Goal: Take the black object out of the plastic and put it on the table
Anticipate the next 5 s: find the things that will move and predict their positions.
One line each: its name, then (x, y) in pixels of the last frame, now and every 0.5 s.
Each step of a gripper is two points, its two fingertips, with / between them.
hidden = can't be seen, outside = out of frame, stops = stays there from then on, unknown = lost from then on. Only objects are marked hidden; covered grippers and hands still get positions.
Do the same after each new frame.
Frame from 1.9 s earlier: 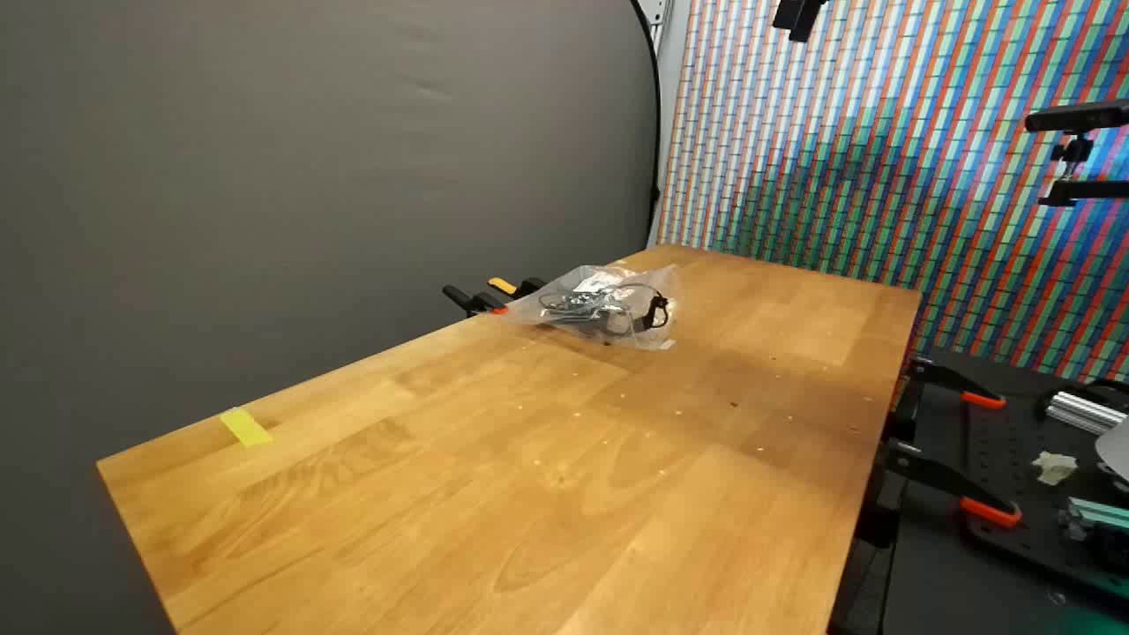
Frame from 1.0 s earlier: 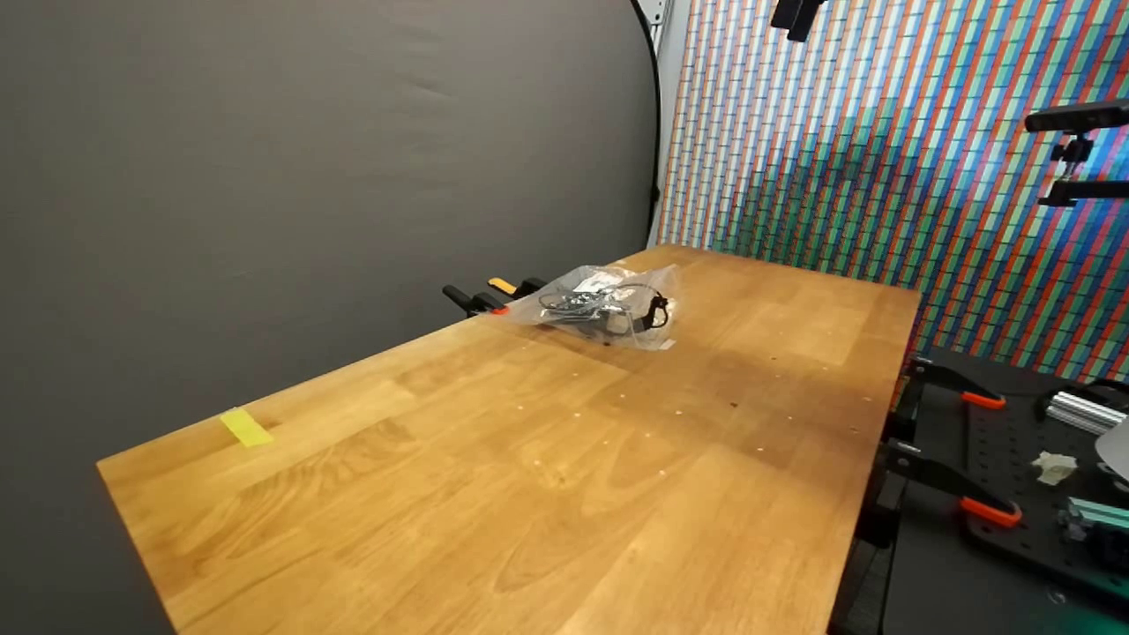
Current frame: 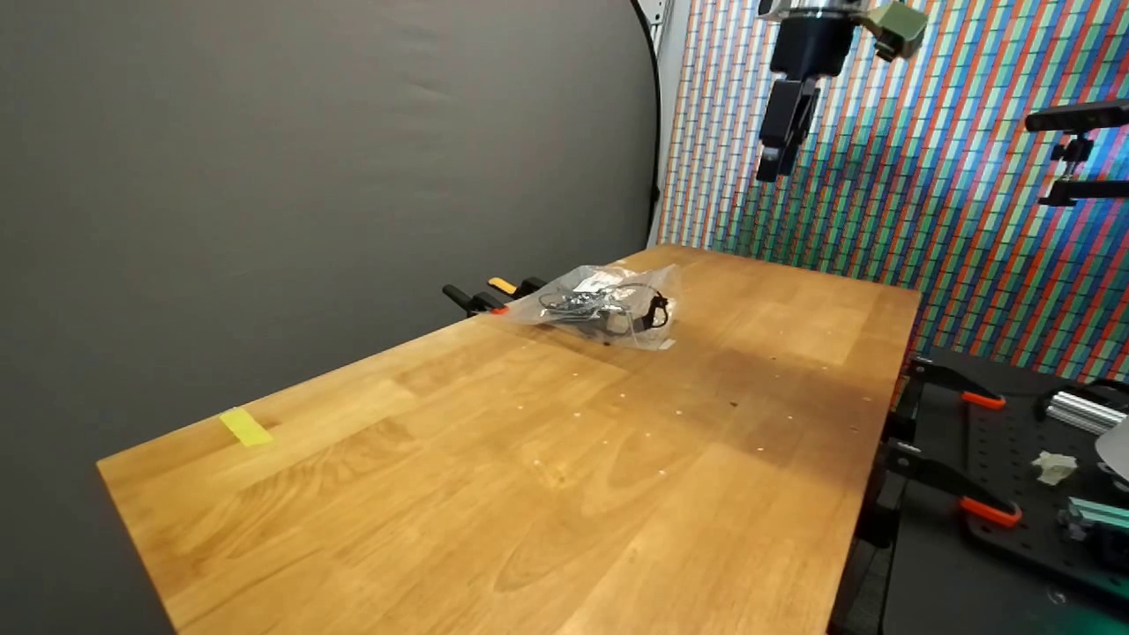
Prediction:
black cable harness: (607, 309) (607, 309) (607, 309) (607, 309) (607, 309) (607, 309) (607, 308) (610, 306) (625, 302) (675, 298) (725, 295)
gripper: (780, 175)/(766, 182) (759, 236)/(743, 249) (743, 288)/(726, 306) (712, 303)/(694, 323) (680, 297)/(659, 314) (657, 293)/(632, 304) (642, 290)/(621, 297) (638, 297)/(632, 298) (645, 291)/(644, 291) (700, 276)/(698, 276) (773, 207)/(772, 207)

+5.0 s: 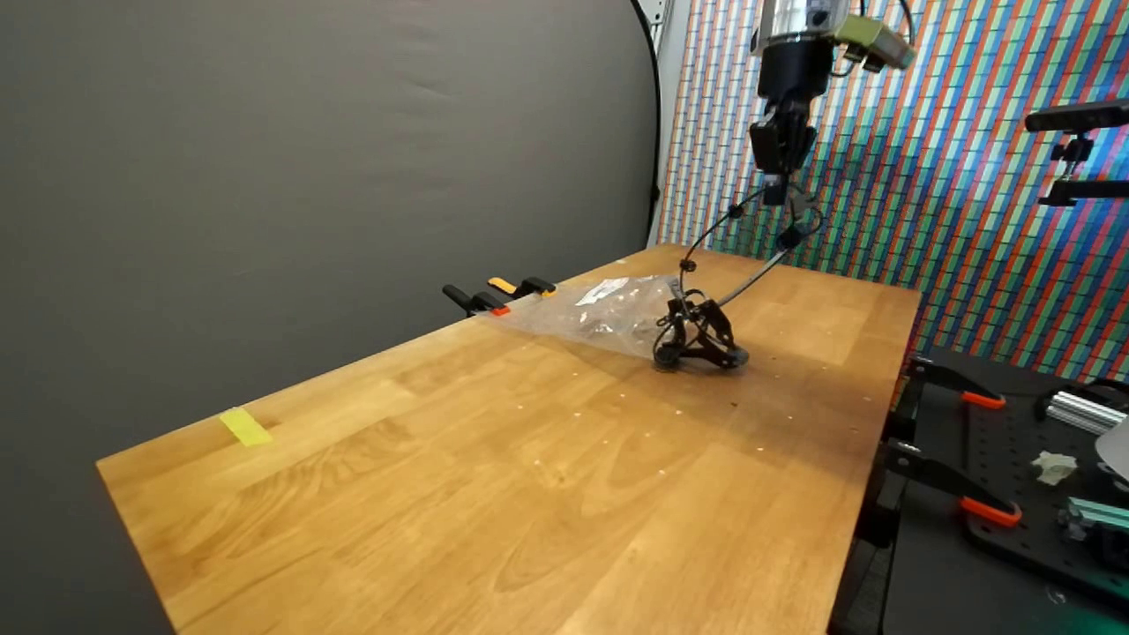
black cable harness: (725, 295) (777, 256) (755, 226) (692, 280) (657, 325) (667, 349) (671, 357) (659, 370) (647, 370) (635, 362) (623, 355)
gripper: (773, 207)/(772, 207) (812, 104)/(810, 104) (768, 61)/(766, 60) (670, 92)/(667, 91) (641, 216)/(639, 216) (670, 262)/(669, 262) (689, 280)/(688, 281) (656, 311)/(655, 312) (589, 335)/(588, 336) (564, 307)/(553, 323) (560, 248)/(537, 279)

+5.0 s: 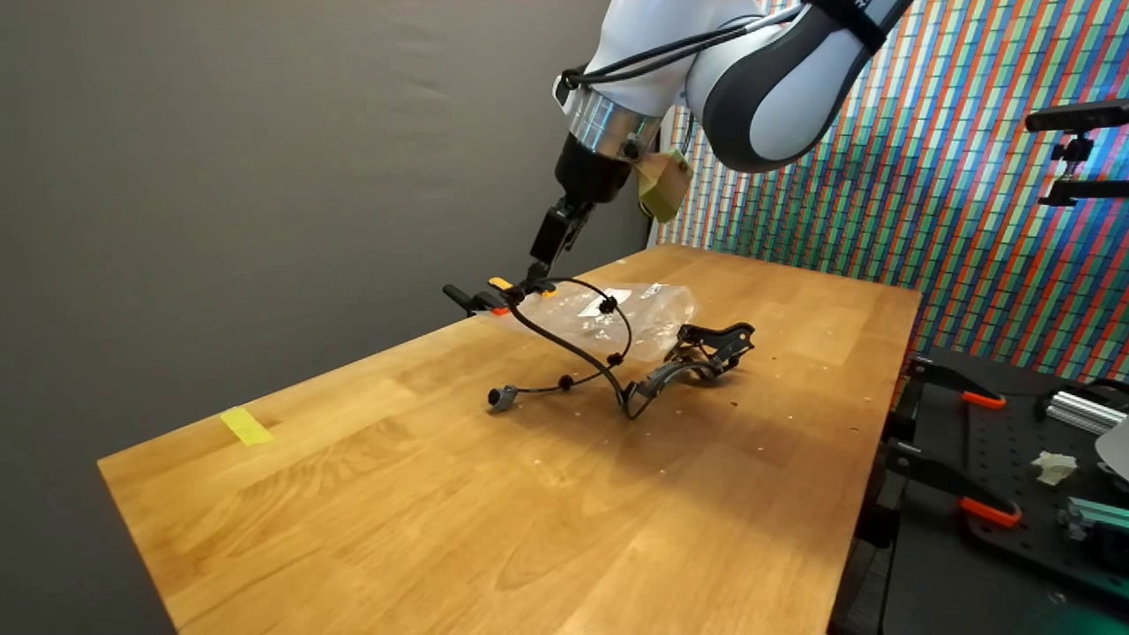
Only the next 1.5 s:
gripper: (560, 248)/(537, 279) (561, 168)/(533, 192) (593, 144)/(563, 170) (648, 100)/(614, 131)

